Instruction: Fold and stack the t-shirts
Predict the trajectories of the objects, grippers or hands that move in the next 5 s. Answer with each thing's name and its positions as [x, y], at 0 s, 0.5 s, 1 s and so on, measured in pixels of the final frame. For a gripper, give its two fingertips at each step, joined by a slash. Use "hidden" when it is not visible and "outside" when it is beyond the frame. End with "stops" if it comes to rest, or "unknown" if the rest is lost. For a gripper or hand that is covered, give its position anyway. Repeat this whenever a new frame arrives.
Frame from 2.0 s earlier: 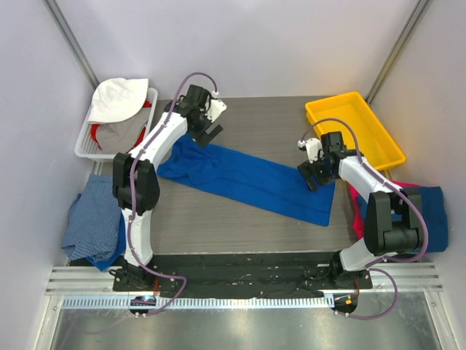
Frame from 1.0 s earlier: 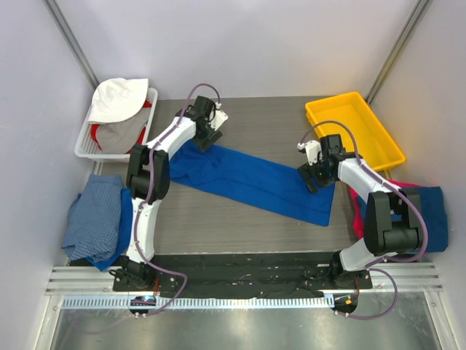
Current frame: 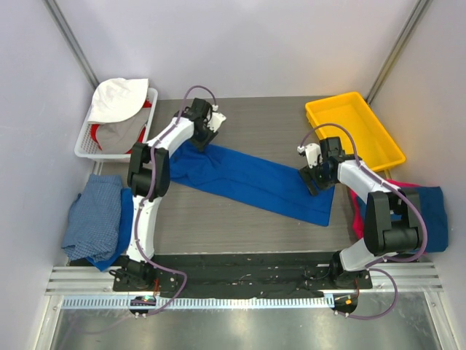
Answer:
robot's left gripper: [199, 147]/[203, 151] [202, 143]/[203, 143] [202, 141]/[203, 143] [198, 139]/[207, 147] [197, 139]/[209, 149] [199, 145]/[211, 155] [200, 145]/[212, 155] [201, 143]/[213, 154] [201, 141]/[212, 152] [194, 135]/[206, 146] [191, 130]/[204, 141]
robot's right gripper: [310, 193]/[325, 184] [308, 194]/[323, 184] [267, 172]/[279, 159] [229, 174]/[241, 160] [203, 178]/[213, 161] [196, 188]/[205, 169] [192, 198]/[201, 181] [194, 202]/[202, 184] [194, 202]/[203, 184] [187, 196]/[196, 178] [186, 198]/[196, 180]

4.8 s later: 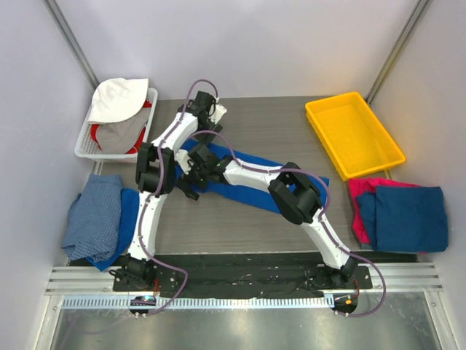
robot's left gripper: [192, 133]/[205, 144] [190, 124]/[203, 135] [184, 105]/[199, 116] [177, 136]/[191, 148] [177, 150]/[190, 161] [178, 146]/[190, 157] [178, 133]/[189, 145] [180, 132]/[191, 144] [180, 131]/[191, 144] [187, 121]/[197, 135] [207, 113]/[215, 129]
robot's right gripper: [187, 197]/[196, 179] [182, 197]/[192, 179] [185, 185]/[195, 166] [225, 157]/[240, 139] [256, 171]/[272, 154] [257, 169]/[273, 153] [269, 178]/[285, 161] [288, 182]/[304, 165] [287, 190]/[303, 173] [279, 194]/[293, 176] [262, 208]/[273, 188]

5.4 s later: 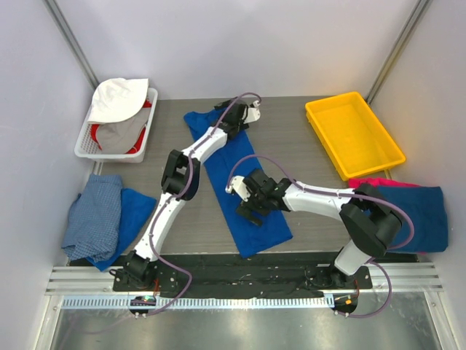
robot's left gripper: [220, 107]/[227, 125] [227, 105]/[234, 123] [233, 101]/[239, 119] [230, 98]/[238, 115] [218, 69]/[231, 86] [191, 127]/[207, 148] [188, 198]/[200, 217] [207, 219]/[213, 238] [210, 225]/[216, 240] [212, 219]/[221, 233] [200, 197]/[213, 210]
robot's right gripper: [253, 221]/[263, 200] [240, 228]/[248, 206] [230, 224]/[238, 203] [230, 220]/[239, 200] [230, 206]/[241, 184] [265, 191]/[281, 172] [273, 220]/[284, 200] [270, 235]/[276, 215] [272, 241]/[277, 222] [269, 233]/[275, 214] [265, 221]/[273, 202]

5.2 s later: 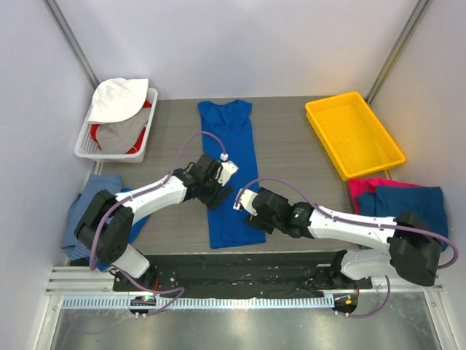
blue t-shirt: [231, 173] [231, 173] [231, 173] [230, 167] [229, 161] stops
robot's left gripper: [205, 191]/[218, 204] [209, 186]/[222, 199] [208, 181]/[221, 194] [209, 173]/[222, 185] [207, 165]/[220, 177] [204, 161]/[217, 173] [207, 163]/[220, 177] [211, 192]/[220, 207] [209, 209]/[219, 218] [205, 210]/[217, 218] [205, 215]/[217, 221]
robot's right gripper: [263, 220]/[271, 201] [255, 222]/[262, 203] [250, 221]/[256, 202] [249, 217]/[255, 199] [250, 207]/[258, 190] [252, 205]/[259, 188] [247, 210]/[255, 191] [257, 223]/[263, 205] [258, 227]/[265, 211] stops

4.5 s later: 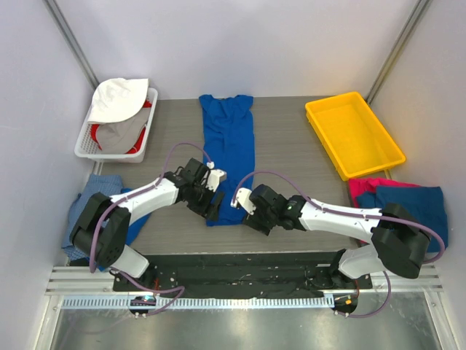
blue t-shirt: [229, 160] [229, 160] [229, 160] [229, 160] [230, 160] [230, 160] [230, 157] [229, 151] [229, 148] [229, 143] [229, 141]
robot's left gripper: [205, 213]/[217, 220] [205, 215]/[217, 220] [205, 215]/[216, 220] [208, 217]/[214, 219] [212, 219]/[212, 219] [215, 221]/[215, 221] [211, 206]/[211, 206] [208, 197]/[208, 197] [213, 174]/[213, 174] [212, 163]/[213, 164] [209, 158]/[209, 158]
robot's right gripper: [259, 225]/[266, 209] [258, 226]/[265, 210] [254, 226]/[261, 211] [255, 221]/[258, 214] [256, 218]/[256, 217] [256, 225]/[257, 224] [253, 214]/[254, 213] [256, 199]/[256, 198] [254, 182]/[254, 182] [253, 162]/[253, 161] [248, 157]/[248, 156]

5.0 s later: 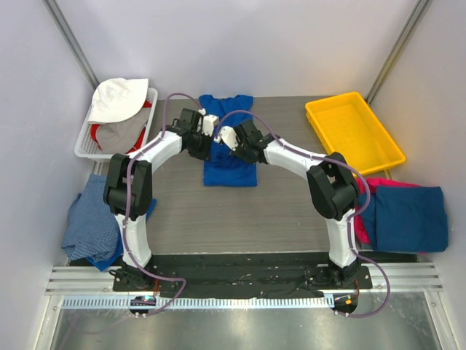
robot's left gripper: [209, 159]/[210, 159] [205, 148]/[205, 148] [206, 147]/[206, 147] [204, 146]/[208, 147] [199, 141]/[209, 144] [199, 158]/[214, 165] [200, 171]/[214, 176] [200, 174]/[213, 179] [201, 171]/[214, 177] [202, 173]/[212, 177] [209, 177]/[209, 177]
robot's right gripper: [248, 157]/[248, 156] [248, 153]/[248, 153] [248, 149]/[248, 149] [247, 147]/[249, 143] [248, 148]/[252, 141] [245, 169]/[254, 154] [244, 191]/[251, 176] [245, 191]/[252, 178] [247, 185]/[254, 173] [247, 178]/[250, 173] [249, 178]/[250, 178]

